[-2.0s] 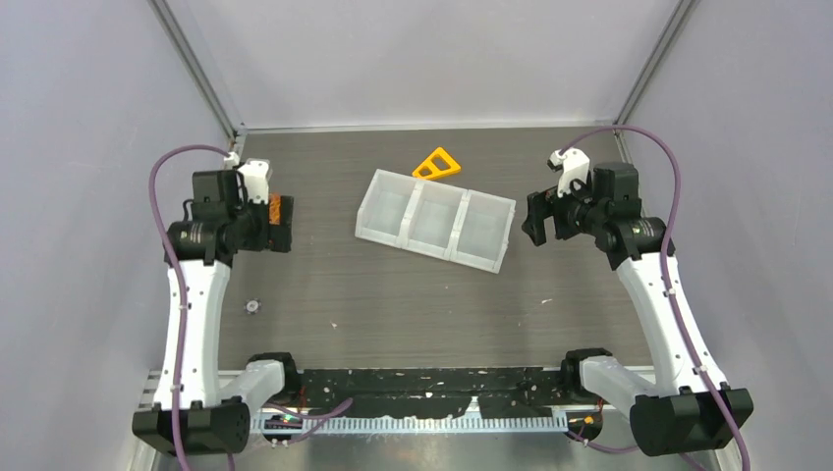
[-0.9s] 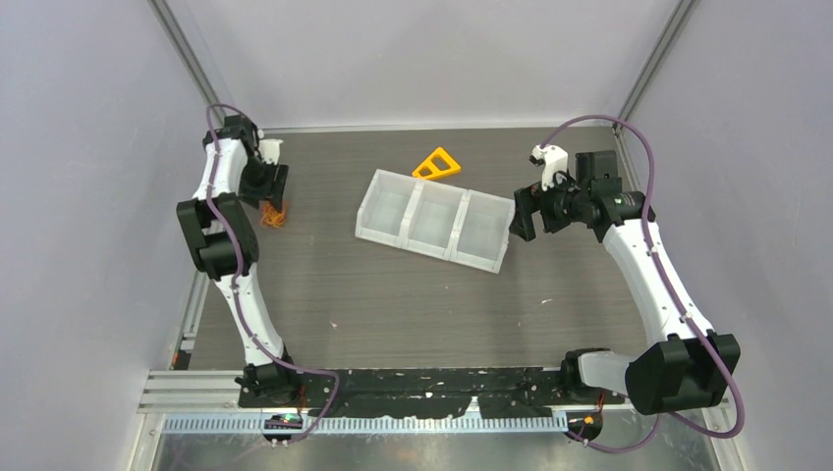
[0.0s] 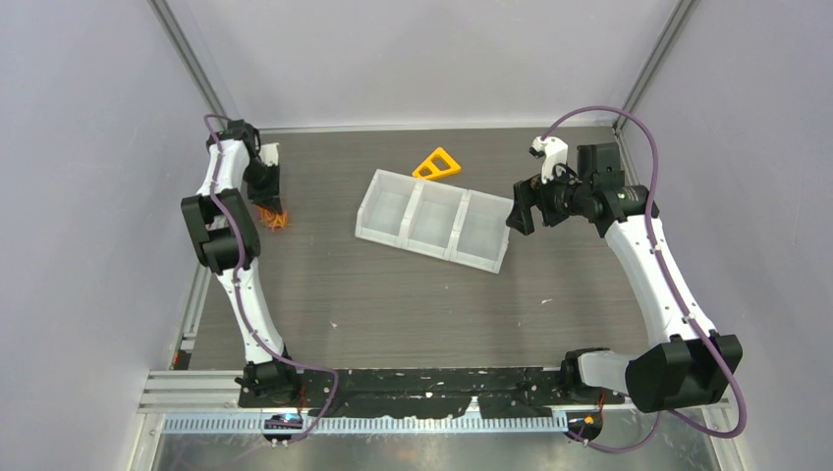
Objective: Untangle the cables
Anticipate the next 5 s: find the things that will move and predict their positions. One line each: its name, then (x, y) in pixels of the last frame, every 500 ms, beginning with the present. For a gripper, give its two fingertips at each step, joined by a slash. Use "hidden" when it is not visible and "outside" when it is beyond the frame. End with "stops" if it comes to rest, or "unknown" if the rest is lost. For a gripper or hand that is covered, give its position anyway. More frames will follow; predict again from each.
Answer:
yellow cable: (272, 217) (312, 230) (407, 276) (426, 276) (438, 272) (451, 269) (437, 251) (436, 258) (423, 264) (405, 258) (377, 265)
orange cable: (272, 217) (313, 228) (410, 272) (430, 272) (442, 268) (455, 265) (439, 243) (444, 248) (464, 248) (509, 239) (540, 249)
orange cable: (272, 217) (313, 228) (410, 272) (430, 272) (442, 269) (455, 266) (439, 245) (444, 250) (464, 251) (511, 242) (541, 250)
thin pink cable: (272, 217) (312, 229) (408, 273) (427, 274) (439, 271) (451, 267) (437, 247) (437, 255) (435, 261) (436, 256) (436, 264)
robot's left gripper: (280, 212)/(281, 212) (314, 224)/(315, 224) (404, 278)/(404, 279) (418, 269)/(418, 270) (398, 265)/(399, 267) (374, 256)/(388, 288) (426, 254)/(435, 268) (417, 274)/(418, 275) (384, 274)/(384, 275) (343, 272)/(344, 273) (306, 279)/(307, 279)
robot's right gripper: (507, 223)/(536, 207) (494, 224)/(519, 208) (444, 232)/(454, 222) (423, 265)/(426, 266) (439, 262)/(439, 261) (466, 260)/(467, 259) (435, 246)/(435, 245) (454, 251)/(455, 249) (480, 246)/(480, 245) (530, 234)/(531, 233) (562, 245)/(563, 245)

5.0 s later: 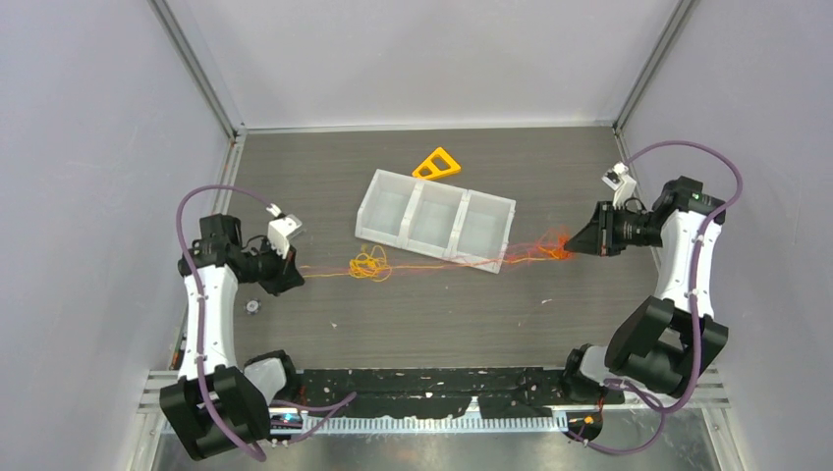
yellow cable: (375, 265) (400, 278) (409, 284) (401, 289) (408, 289) (444, 291) (444, 293) (444, 291) (446, 293) (441, 299) (436, 297)
orange cable: (543, 250) (528, 255) (478, 260) (457, 265) (476, 260) (479, 264) (446, 272) (452, 272) (463, 275) (443, 285) (431, 278)
orange cable: (544, 251) (529, 257) (479, 262) (457, 268) (476, 263) (479, 266) (446, 275) (450, 273) (463, 277) (442, 287) (426, 281)
thin pink cable: (436, 265) (439, 276) (437, 283) (432, 286) (429, 280) (455, 283) (445, 288) (442, 286) (445, 288) (440, 295) (433, 295)
robot's left gripper: (303, 279)/(304, 280) (324, 284)/(326, 287) (381, 250)/(393, 288) (433, 270)/(433, 271) (385, 285)/(385, 287) (356, 277)/(364, 311) (418, 251)/(431, 284) (410, 263)/(411, 264) (390, 264)/(400, 297) (437, 270)/(442, 295) (430, 282)/(431, 283)
robot's right gripper: (566, 246)/(567, 246) (547, 252)/(548, 251) (489, 257)/(489, 256) (464, 262)/(465, 260) (488, 256)/(489, 254) (492, 259)/(492, 258) (456, 267)/(456, 265) (467, 264)/(468, 263) (473, 274)/(473, 273) (449, 284)/(449, 282) (451, 290)/(450, 274)

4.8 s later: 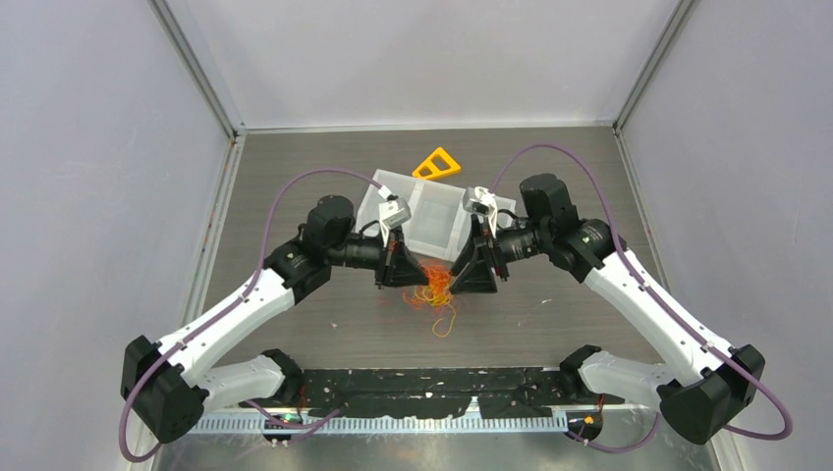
yellow cable: (437, 298) (434, 295) (426, 293) (408, 295) (390, 297) (380, 298) (388, 301) (393, 302) (395, 301) (397, 301) (387, 297)
orange cable: (433, 281) (425, 271) (422, 261) (432, 250) (442, 238) (443, 238) (417, 274) (403, 290) (399, 293) (394, 295) (420, 269)
orange cable: (431, 284) (416, 276) (395, 273) (367, 278) (338, 283) (327, 287) (360, 290) (379, 289) (386, 287) (393, 285) (369, 285)
thin pink cable: (435, 295) (431, 295) (422, 294) (404, 294) (386, 294) (376, 295) (382, 297) (385, 299) (385, 302) (385, 306) (376, 301)
robot's left gripper: (431, 279)/(432, 280) (430, 279)/(430, 280) (385, 274)/(386, 275) (341, 281)/(342, 282) (311, 292)/(312, 294) (313, 286)/(314, 288) (359, 289)/(359, 291) (381, 280)/(381, 281) (392, 278)/(392, 279) (393, 275)/(393, 276) (357, 264)/(358, 265)
robot's right gripper: (451, 289)/(450, 272) (445, 270)/(445, 269) (479, 253)/(479, 252) (546, 219)/(546, 218) (577, 187)/(578, 187) (583, 172)/(584, 172) (481, 258)/(482, 257) (436, 268)/(436, 267) (418, 286)/(418, 261) (417, 300)/(416, 284) (467, 245)/(467, 244)

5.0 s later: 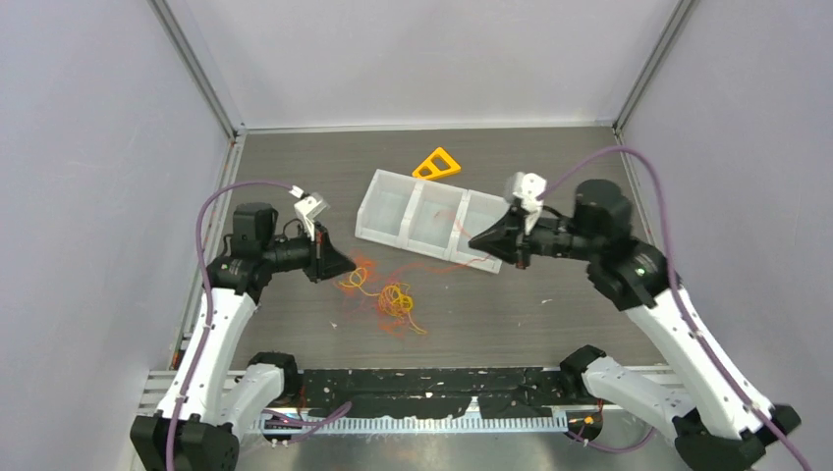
orange cable: (422, 268) (471, 239) (495, 207) (531, 181) (525, 191) (521, 180) (526, 163) (523, 163) (512, 168) (493, 195) (487, 217)
orange cable: (368, 285) (359, 283) (344, 283) (336, 285) stops
robot's left gripper: (356, 264)/(357, 265) (337, 269)/(338, 270) (323, 272)/(324, 273) (310, 278)/(311, 279) (313, 278)/(314, 278) stops
robot's right gripper: (468, 243)/(469, 242) (525, 170)/(526, 168) (553, 91)/(554, 90) (562, 86)/(563, 85) (529, 130)/(530, 129) (543, 86)/(544, 85) (516, 94)/(516, 94) (547, 43)/(548, 42) (528, 60)/(529, 59) (495, 141)/(496, 140) (479, 175)/(480, 174)

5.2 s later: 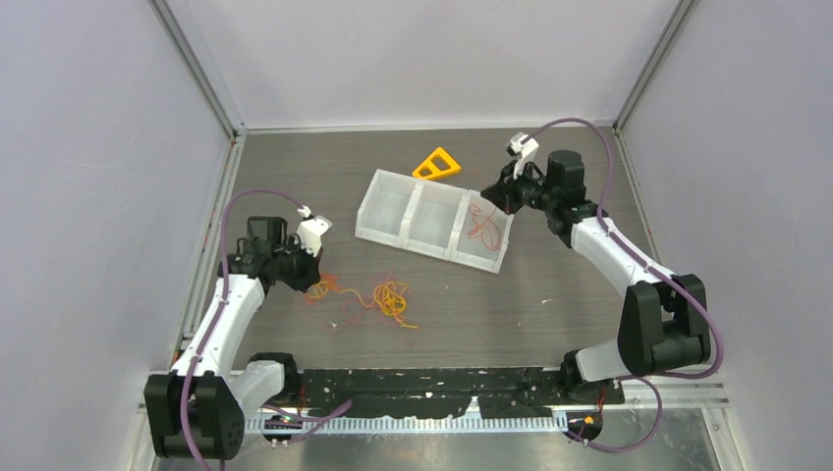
yellow cable: (375, 299) (375, 299) (375, 299) (379, 299) (386, 300) (388, 303) (389, 304) (392, 303) (393, 306) (394, 305) (400, 300)
orange cable: (335, 286) (336, 289) (336, 289) (350, 289) (371, 289) (381, 292) (384, 298) (391, 285) (403, 254) (423, 222) (456, 180)
thin pink cable: (366, 302) (366, 302) (366, 302) (370, 302) (376, 302) (378, 304) (380, 304) (384, 301) (388, 302) (389, 304) (393, 310)
robot's left gripper: (318, 277)/(319, 278) (319, 282)/(320, 282) (321, 282)/(322, 283) (330, 281)/(331, 282) (371, 281)/(372, 282) (379, 287)/(379, 289) (376, 290)/(376, 292) (366, 279)/(372, 307) (378, 267)/(388, 305) (385, 301)/(386, 309) (357, 311)/(357, 313)
robot's right gripper: (482, 193)/(482, 193) (493, 226)/(493, 225) (484, 225)/(489, 219) (484, 212)/(506, 190) (422, 270)/(429, 241) (382, 281)/(386, 259) (372, 283)/(372, 282) (396, 257)/(396, 256) (404, 205)/(404, 204) (443, 137)/(444, 136) (525, 62)/(525, 61)

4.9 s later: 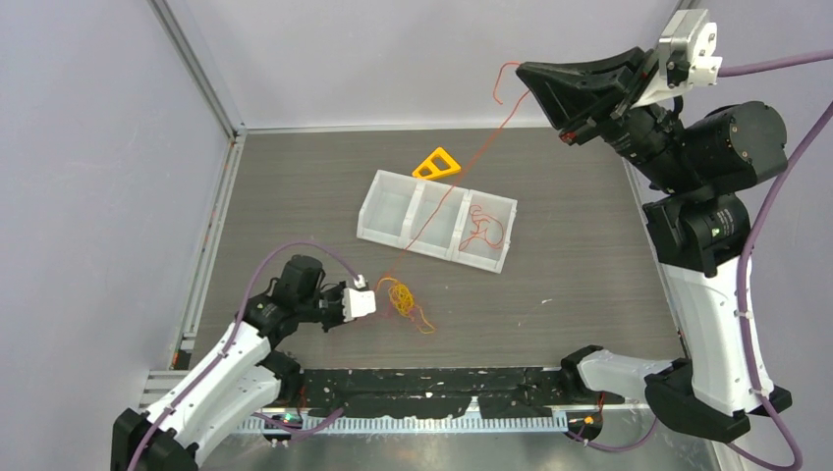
yellow cable: (402, 301) (384, 293) (367, 288) (376, 287) (375, 287) (376, 283) (397, 289) (403, 297) (410, 306) (409, 310) (391, 317)
orange cable: (456, 182) (458, 167) (456, 160) (460, 181) (468, 180) (484, 145) (422, 211) (407, 238) (403, 242) (400, 236) (417, 164)
thin pink cable: (394, 308) (378, 324) (367, 316) (369, 314) (370, 314) (370, 314) (387, 311) (391, 318) (396, 329) (400, 329) (394, 332)
robot's left gripper: (361, 311)/(361, 312) (332, 306)/(333, 308) (316, 300)/(318, 306) (339, 252)/(352, 295) (409, 234)/(421, 270) (430, 230)/(430, 232) (417, 239)/(417, 240) (426, 264)/(426, 265) (432, 265)/(432, 266) (431, 269)/(431, 270) (411, 282)/(413, 291)
robot's right gripper: (522, 64)/(523, 63) (545, 41)/(546, 40) (549, 40)/(550, 39) (499, 63)/(500, 62) (501, 58)/(502, 57) (567, 16)/(568, 14) (462, 177)/(462, 176) (418, 227)/(418, 225) (405, 253)/(404, 232) (399, 235)/(399, 234) (421, 180)/(421, 180)

